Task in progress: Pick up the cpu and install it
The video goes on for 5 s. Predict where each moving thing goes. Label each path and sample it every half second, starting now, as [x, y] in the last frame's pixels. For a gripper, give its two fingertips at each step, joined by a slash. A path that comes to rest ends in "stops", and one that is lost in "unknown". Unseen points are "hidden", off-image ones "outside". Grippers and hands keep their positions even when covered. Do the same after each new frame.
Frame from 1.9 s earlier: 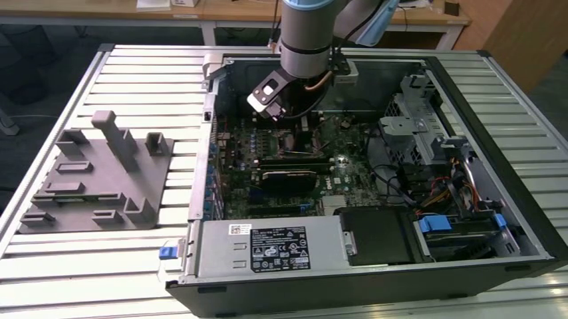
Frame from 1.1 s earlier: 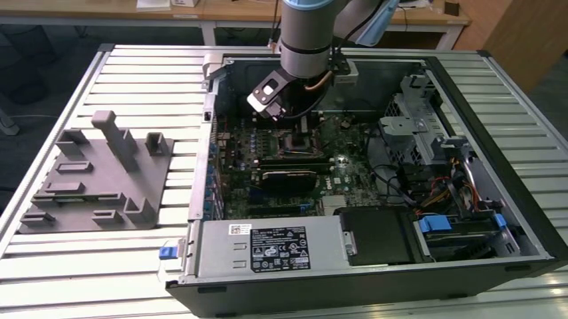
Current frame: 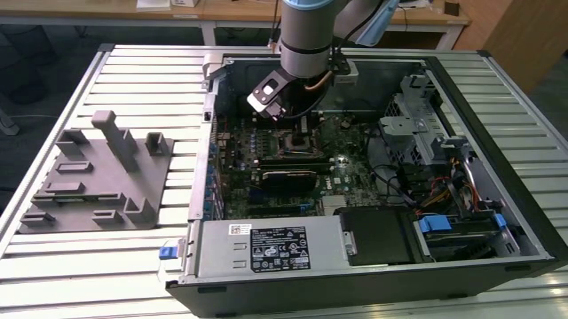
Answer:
gripper: [297, 142]/[297, 142] [297, 142]/[297, 142] [297, 143]/[297, 143] [297, 143]/[297, 143] [297, 143]/[297, 143] [297, 140]/[297, 140] [298, 134]/[298, 134] [299, 128]/[299, 128] stops

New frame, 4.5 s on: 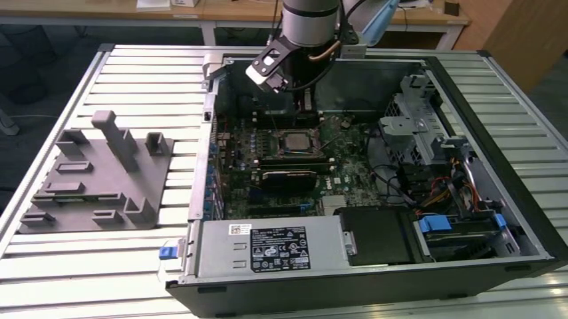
gripper: [300, 124]/[300, 124] [300, 124]/[300, 124] [300, 123]/[300, 123] [300, 122]/[300, 122] [301, 122]/[301, 122] [308, 122]/[308, 122] [316, 122]/[316, 122] [320, 122]/[320, 122] [320, 120]/[320, 120] stops

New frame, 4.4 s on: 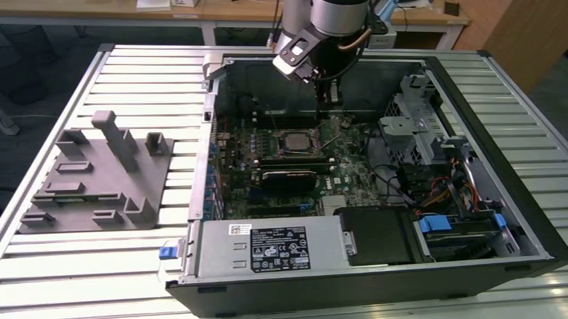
gripper: [321, 118]/[321, 118] [322, 118]/[322, 118] [328, 118]/[328, 118] [334, 118]/[334, 118] [341, 118]/[341, 118] [346, 118]/[346, 118] [348, 121]/[348, 121] [349, 124]/[349, 124] [348, 128]/[348, 127] [341, 129]/[341, 129] [330, 129]/[330, 129]

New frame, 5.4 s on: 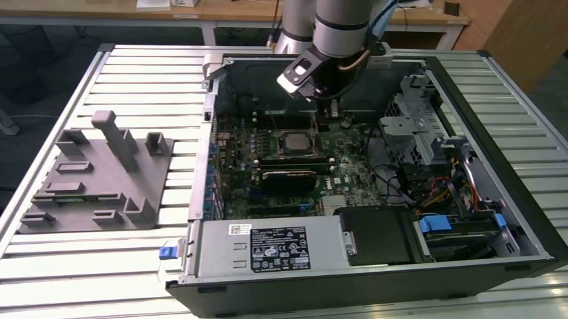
metal CPU socket load plate: [314, 129] [303, 138] [298, 142] stops
gripper: [321, 130]/[321, 130] [314, 130]/[314, 130] [314, 130]/[314, 130] [311, 130]/[311, 130] [307, 131]/[307, 131] [305, 134]/[304, 134] [302, 136]/[302, 135] stops

